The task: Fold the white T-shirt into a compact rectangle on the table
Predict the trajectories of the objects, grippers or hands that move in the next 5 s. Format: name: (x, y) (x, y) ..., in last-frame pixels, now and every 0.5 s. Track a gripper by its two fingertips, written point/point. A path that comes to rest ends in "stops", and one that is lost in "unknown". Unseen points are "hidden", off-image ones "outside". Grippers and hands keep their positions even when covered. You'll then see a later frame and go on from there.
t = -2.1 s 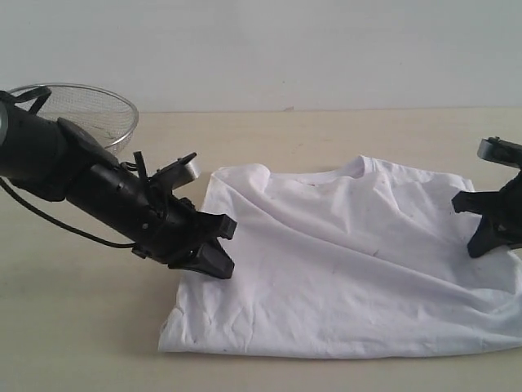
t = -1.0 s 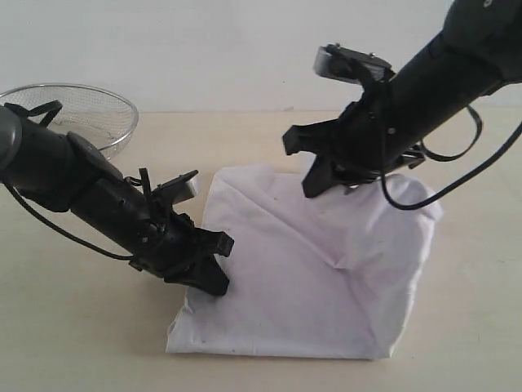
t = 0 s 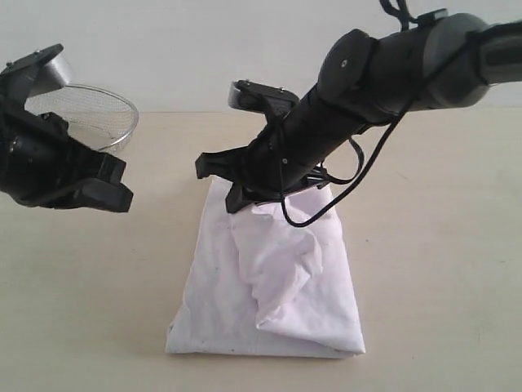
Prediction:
robot's left gripper: (126, 204)/(129, 204) (123, 207)/(126, 207) (122, 200)/(125, 200) (121, 199)/(124, 200) (121, 203)/(124, 203) (126, 210)/(129, 210) (138, 198)/(141, 198) (214, 267)/(217, 267) (184, 332)/(187, 332) (172, 164)/(175, 164) (198, 172)/(200, 172)
robot's right gripper: (232, 206)/(232, 206) (191, 223)/(241, 225) (203, 186)/(230, 184) (298, 204)/(298, 204) (225, 184)/(225, 184) (264, 190)/(264, 190) (251, 140)/(251, 140) (304, 154)/(304, 154) (322, 210)/(322, 210) (338, 161)/(338, 161) (358, 232)/(358, 232)

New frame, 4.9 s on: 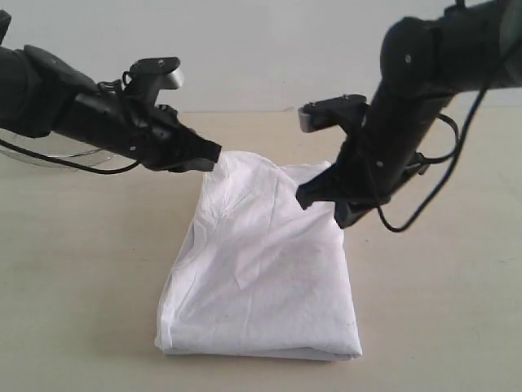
white T-shirt: (262, 261) (262, 261) (262, 261) (270, 254) (310, 217) (349, 180) (365, 160) stops
robot's left gripper: (213, 161)/(216, 161) (136, 167)/(137, 166) (126, 160)/(128, 159) (128, 154)/(130, 153) (131, 153)/(132, 152) (162, 160)/(164, 159) (163, 162)/(165, 161) (161, 161)/(163, 160) (201, 146)/(202, 145) (204, 148)/(206, 148) (214, 151)/(215, 150)
robot's right gripper: (336, 218)/(336, 218) (383, 193)/(383, 193) (344, 177)/(361, 189) (299, 194)/(331, 203) (345, 186)/(346, 186) (395, 107)/(396, 107) (396, 108)/(397, 108) (390, 107)/(421, 106) (376, 51)/(376, 51) (324, 128)/(324, 128) (364, 212)/(365, 212)

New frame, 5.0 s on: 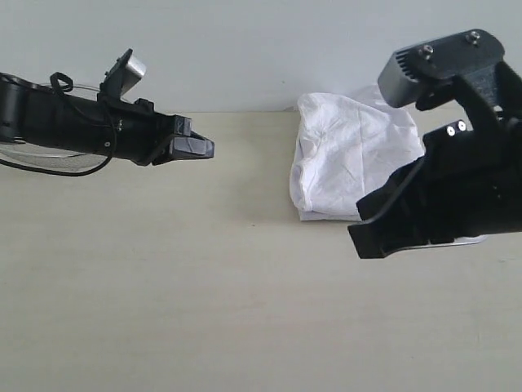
robot's left gripper: (214, 151)/(215, 150) (214, 150)/(215, 149) (214, 150)/(215, 149) (214, 150)/(215, 149) (214, 150)/(215, 149) (214, 150)/(215, 149) (214, 150)/(215, 149) (206, 141)/(207, 141) outside outside outside
robot's right gripper: (364, 212)/(365, 212) (363, 209)/(364, 209) (444, 43)/(444, 43) outside outside outside outside stops

